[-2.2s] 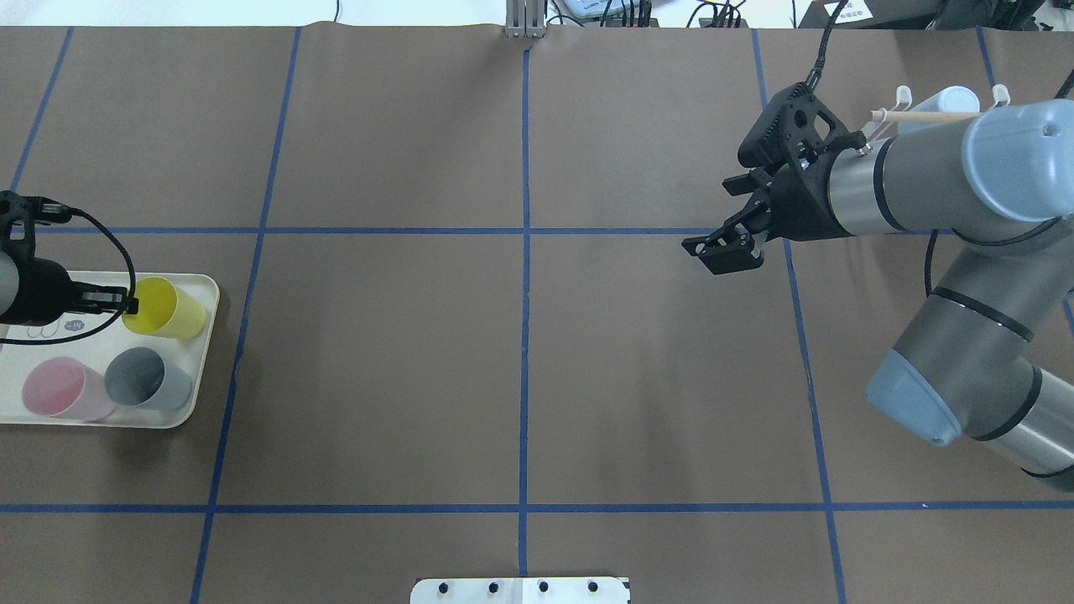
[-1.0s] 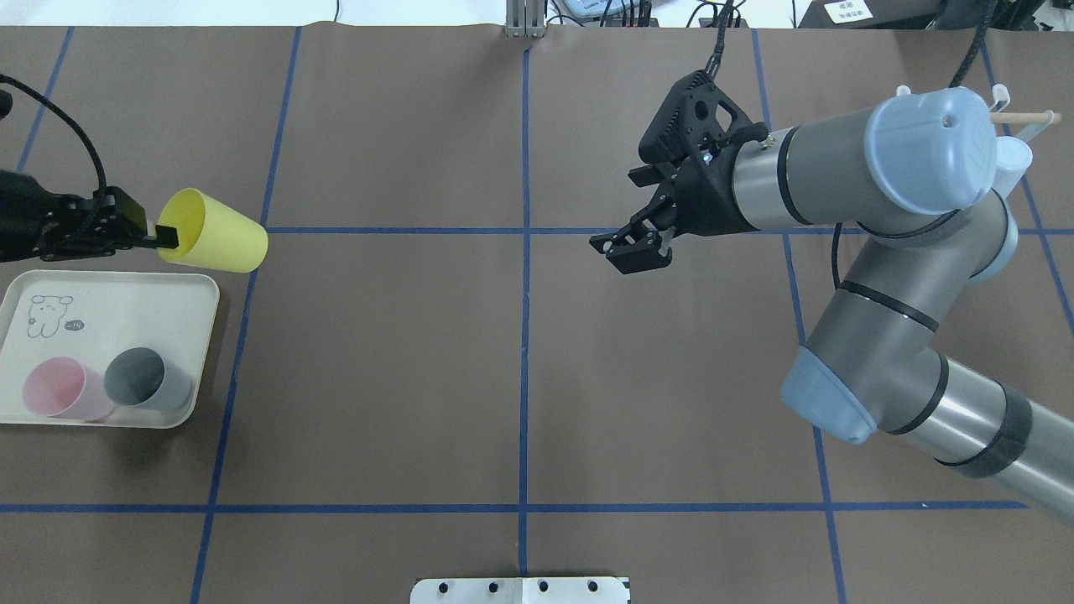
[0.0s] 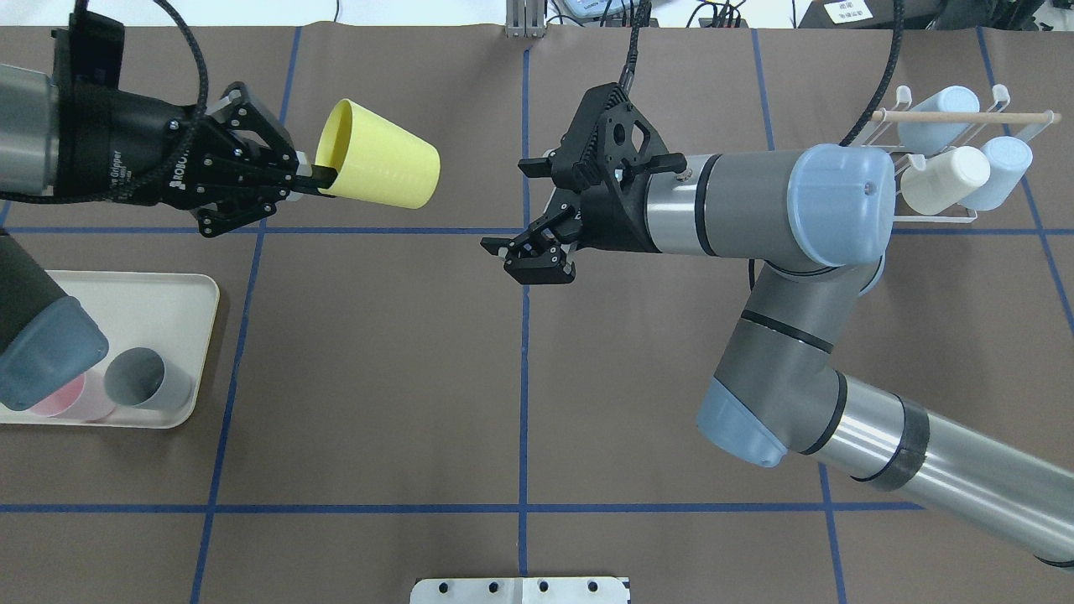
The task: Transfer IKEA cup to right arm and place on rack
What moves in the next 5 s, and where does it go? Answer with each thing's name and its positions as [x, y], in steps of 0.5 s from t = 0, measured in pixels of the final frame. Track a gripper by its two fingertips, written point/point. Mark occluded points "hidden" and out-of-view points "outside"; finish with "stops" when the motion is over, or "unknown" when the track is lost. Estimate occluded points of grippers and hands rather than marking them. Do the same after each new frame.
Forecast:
yellow cup: [376, 158] [403, 165] [416, 170] [418, 171] [419, 170] [421, 169] [422, 166] [452, 133] [522, 103] [598, 82] [703, 91]
robot's left gripper: [341, 184]/[342, 183] [369, 192]/[370, 190] [375, 195]/[376, 193] [378, 195]/[379, 193] [379, 194]/[380, 193] [380, 194]/[381, 192] [368, 209]/[385, 175] [304, 210]/[338, 139] [163, 216]/[202, 173] [31, 213]/[85, 193] outside/[40, 215]
robot's right gripper: [484, 243]/[518, 172] [454, 231]/[487, 153] [438, 235]/[469, 151] [429, 235]/[457, 151] [427, 234]/[451, 154] [428, 222]/[448, 159] [431, 217]/[451, 154] [458, 184]/[480, 124] [523, 134]/[549, 77] [610, 122]/[633, 64] [726, 129]/[740, 69]

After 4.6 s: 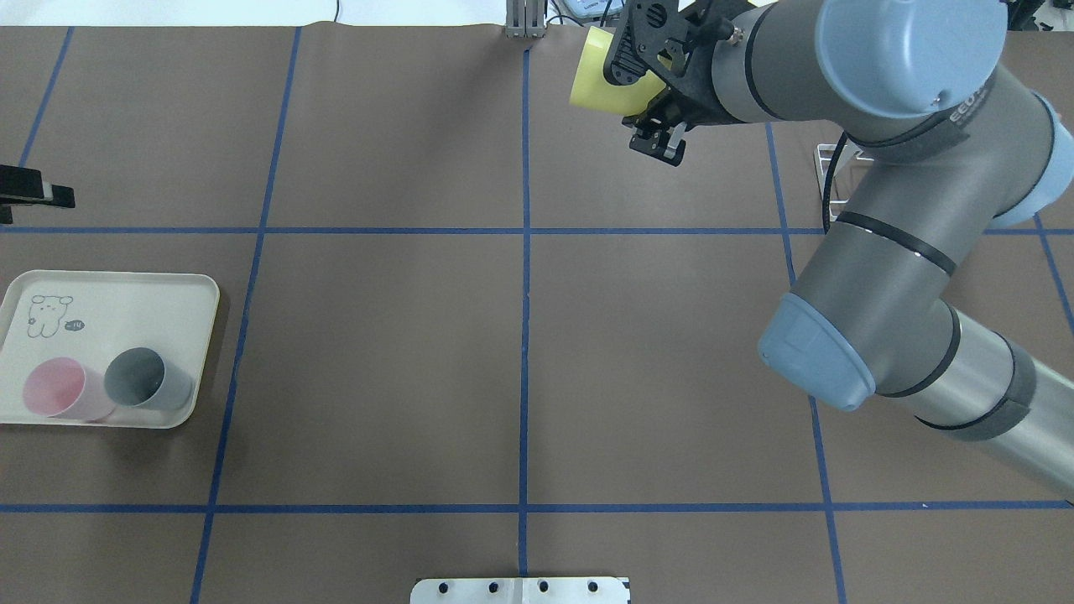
yellow cup: [614, 77] [726, 95] [818, 110] [869, 119] [919, 128] [956, 134] [955, 136] [954, 137] [953, 138] hidden hidden
robot's left gripper: [12, 213]/[69, 199] outside/[37, 217] stops
robot's right gripper: [632, 123]/[653, 65] [758, 130]/[769, 69] [894, 134]/[889, 73] [969, 144]/[950, 89] [974, 150]/[949, 101] [982, 155]/[955, 109] [975, 163]/[948, 119] [977, 159]/[949, 116] [979, 155]/[952, 112] [971, 155]/[943, 113] [967, 167]/[928, 110]

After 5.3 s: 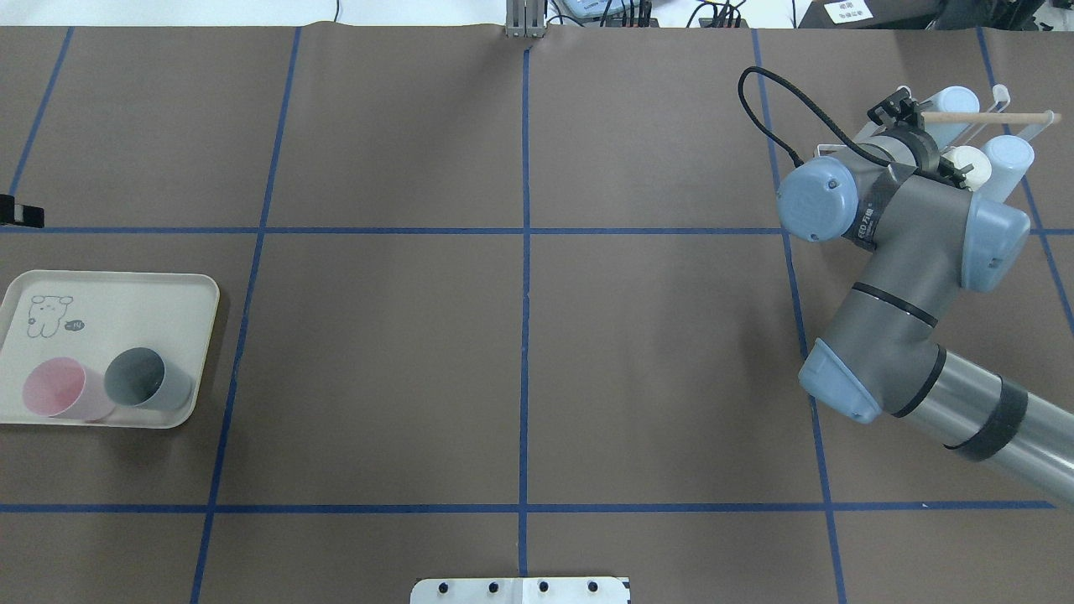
robot's left gripper: outside/[37, 219] outside/[37, 218] outside/[41, 216] outside/[50, 223] outside/[42, 241] outside/[40, 266] outside/[56, 335] outside/[50, 371] [5, 379]/[57, 388] [23, 386]/[50, 391] [36, 388]/[37, 388]
robot's right gripper: [962, 167]/[924, 110] [937, 153]/[903, 93] [859, 175]/[859, 102] [724, 175]/[764, 107] [659, 197]/[710, 138] [627, 227]/[679, 173] [617, 235]/[670, 185] [606, 217]/[661, 168] stops

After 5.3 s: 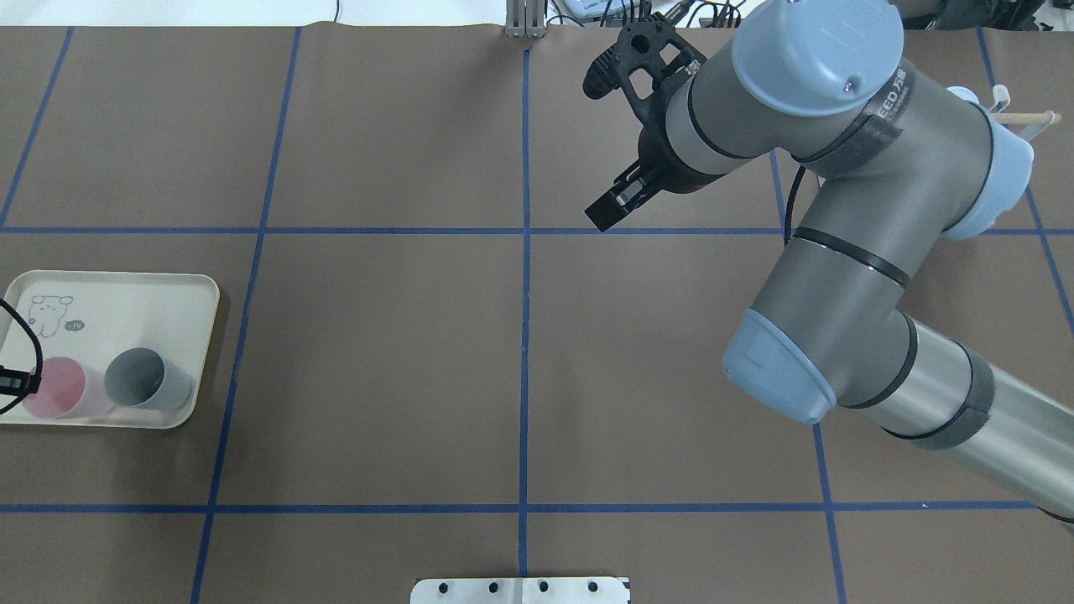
pink cup: [65, 388] [37, 322] [99, 246] [156, 190] [223, 159] [313, 164] [403, 169] [430, 176] [433, 177] [437, 175] [442, 173]
robot's left gripper: [32, 381]/[33, 381] outside [45, 252]/[46, 252] [119, 188]/[120, 187] [167, 153]/[168, 152] [260, 164]/[261, 163] [361, 191]/[362, 189] [383, 197]/[385, 196] [386, 199]/[387, 197] [394, 195]/[395, 194] [397, 193]/[398, 192]
robot's right gripper: [603, 214]/[659, 165] [596, 212]/[650, 162] [566, 207]/[615, 154] [555, 218]/[594, 158] [541, 228]/[573, 159] [515, 241]/[542, 164] [474, 261]/[505, 180] [463, 263]/[493, 179] [460, 255]/[489, 168] [460, 254]/[488, 165] [453, 251]/[482, 161]

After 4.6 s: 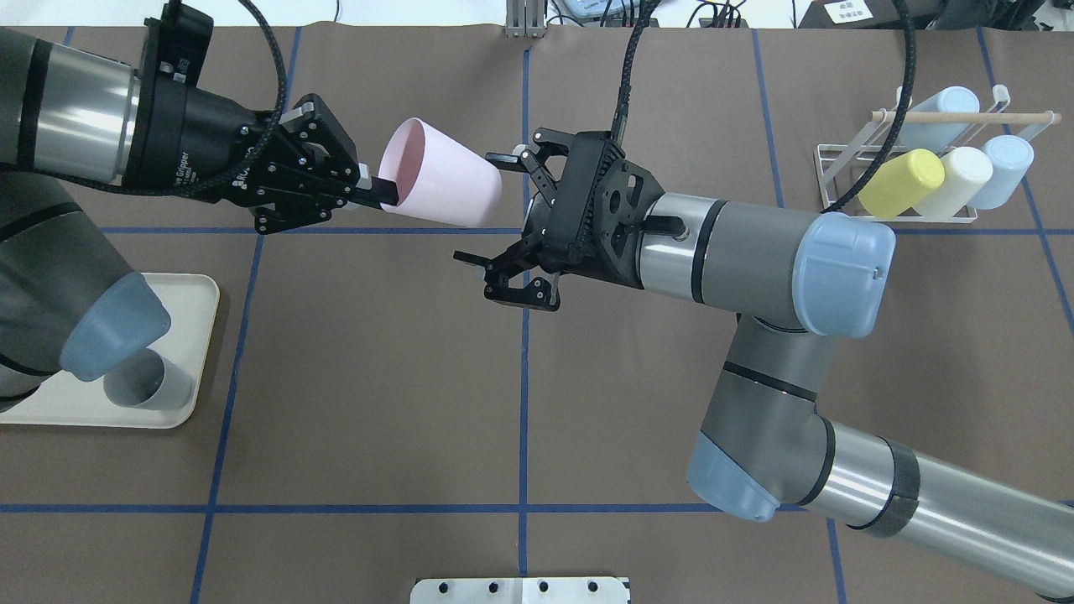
pink cup: [438, 174] [442, 173] [445, 176] [445, 179] [451, 170] [468, 147] [534, 117] [669, 76] [804, 35] [982, 2] hidden
robot's left gripper: [395, 195]/[396, 193] [397, 193]/[398, 191] [398, 192]/[399, 190] [399, 192]/[400, 190] [374, 203]/[407, 153] [287, 194]/[327, 139] [168, 198]/[214, 166] [24, 233]/[78, 223] outside/[28, 252] outside/[9, 254] outside/[7, 255]
robot's right gripper: [459, 253]/[487, 165] [452, 251]/[481, 161] [450, 244]/[476, 165] [452, 229]/[473, 166] [454, 228]/[477, 165] [473, 197]/[500, 138] [547, 150]/[578, 92] [683, 102]/[708, 41] [882, 44]/outside outside outside

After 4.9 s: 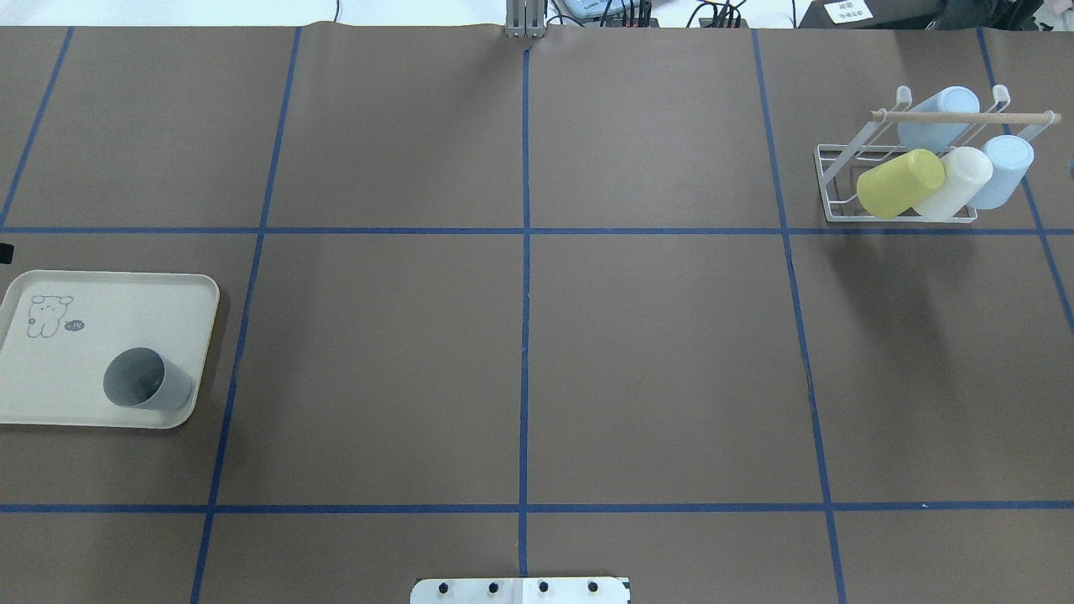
pink cup: hidden [1037, 2] [1029, 15] [1024, 33] [1021, 51] [1019, 62] [1017, 67] [1010, 79] [1007, 88] [999, 101] [993, 108]
robot's right gripper: outside outside [1068, 18]/outside [1064, 33]/outside [1066, 52]/[1039, 16] [1064, 62]/[1036, 28] [1069, 71]/[1040, 37] [1061, 77]/[1031, 44] [1060, 83]/[1030, 51] [1051, 94]/[1012, 53] [1047, 91]/[1005, 46]

